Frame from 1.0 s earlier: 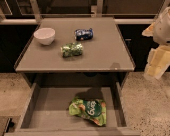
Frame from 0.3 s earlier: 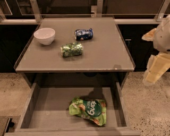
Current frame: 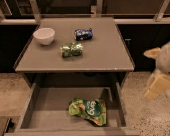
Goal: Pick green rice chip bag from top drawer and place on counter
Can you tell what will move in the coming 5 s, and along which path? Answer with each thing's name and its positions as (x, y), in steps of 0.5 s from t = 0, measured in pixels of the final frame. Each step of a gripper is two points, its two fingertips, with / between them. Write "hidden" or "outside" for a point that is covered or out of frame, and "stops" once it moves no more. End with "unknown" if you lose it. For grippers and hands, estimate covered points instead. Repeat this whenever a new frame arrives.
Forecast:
robot gripper: (145, 99)/(144, 54) (135, 110)/(140, 71) (131, 117)/(140, 79) (116, 121)/(128, 88) (104, 123)/(114, 93) (92, 120)/(102, 90) (83, 119)/(92, 91) (82, 118)/(91, 95) (81, 118)/(90, 99) (82, 116)/(91, 99) (82, 114)/(91, 100)

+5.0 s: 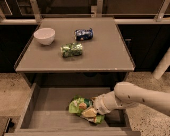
green rice chip bag: (87, 109) (92, 109) (98, 107) (99, 102) (99, 97) (100, 86) (99, 66) (100, 53) (104, 49) (103, 50) (102, 50)
robot gripper: (82, 114)/(91, 100) (87, 113)/(95, 100) (92, 112)/(102, 96) (93, 107)/(103, 91) (93, 102)/(103, 85) (94, 90)/(104, 74) (94, 71)/(103, 57) (94, 57)/(103, 47) (97, 53)/(106, 45) (96, 53)/(105, 44) (95, 53)/(105, 44)

